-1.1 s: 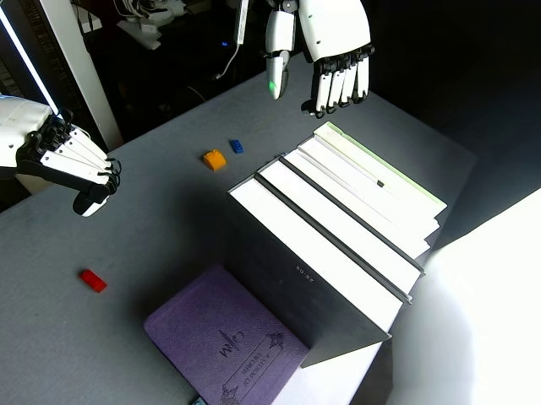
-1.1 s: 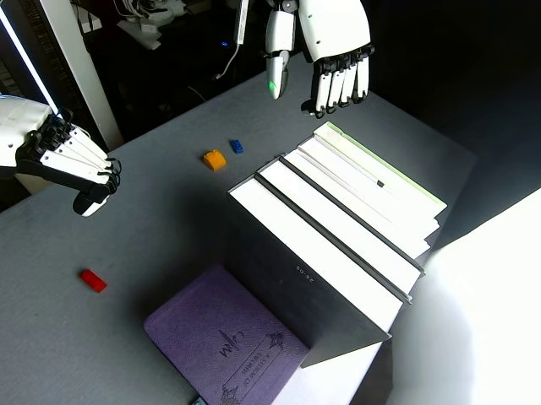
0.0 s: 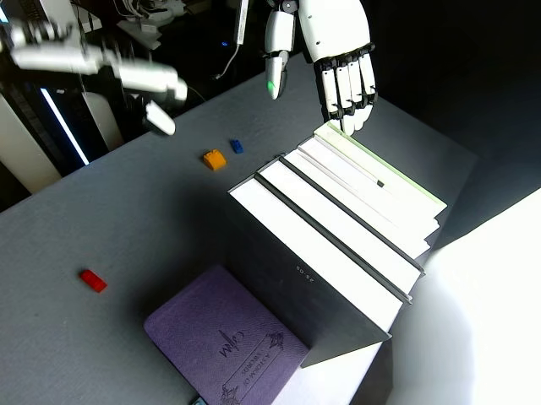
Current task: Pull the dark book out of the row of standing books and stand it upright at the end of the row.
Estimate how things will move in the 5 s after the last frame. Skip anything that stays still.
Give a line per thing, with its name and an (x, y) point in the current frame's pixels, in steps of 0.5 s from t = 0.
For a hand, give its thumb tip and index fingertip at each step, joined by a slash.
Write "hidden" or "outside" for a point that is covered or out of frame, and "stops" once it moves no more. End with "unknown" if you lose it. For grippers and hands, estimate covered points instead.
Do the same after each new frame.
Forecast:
dark hardcover book: (315, 256) (315, 256) (315, 256) (315, 256) (289, 225) (266, 203) (255, 215) (246, 223) (239, 227) stops
left robot hand: (170, 131)/(183, 93) (241, 136)/(263, 66) (286, 161)/(317, 102) (292, 162)/(320, 114) (248, 141)/(269, 99) (208, 135)/(224, 101) (181, 181)/(204, 158) (163, 185)/(188, 168) (146, 176)/(168, 165) (128, 158)/(141, 159) (94, 139)/(88, 178)
right robot hand: (275, 97)/(336, 129) (274, 97)/(336, 129) (274, 97)/(336, 129) (274, 97)/(336, 129) (274, 97)/(335, 129) (275, 97)/(335, 129) (277, 97)/(336, 130) (278, 98)/(336, 130) (278, 98)/(336, 130) (279, 98)/(329, 123) (280, 98)/(309, 106)

